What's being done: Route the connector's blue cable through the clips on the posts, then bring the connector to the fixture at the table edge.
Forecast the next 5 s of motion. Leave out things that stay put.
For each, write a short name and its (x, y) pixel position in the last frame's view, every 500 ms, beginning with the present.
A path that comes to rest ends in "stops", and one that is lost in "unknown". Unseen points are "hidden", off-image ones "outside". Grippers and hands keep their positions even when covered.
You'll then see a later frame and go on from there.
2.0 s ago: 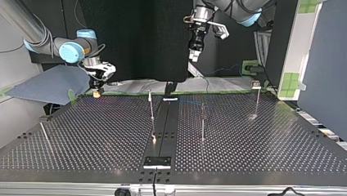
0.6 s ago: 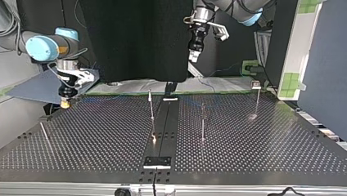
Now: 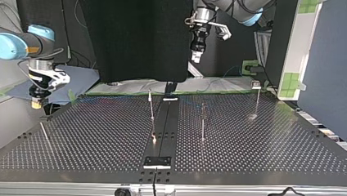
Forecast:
yellow connector: (36, 105) (32, 107) (38, 110) (41, 114) (41, 114) stops
robot's right gripper: (40, 103) (37, 104) (41, 109) (45, 112) (41, 113) (47, 114) stops

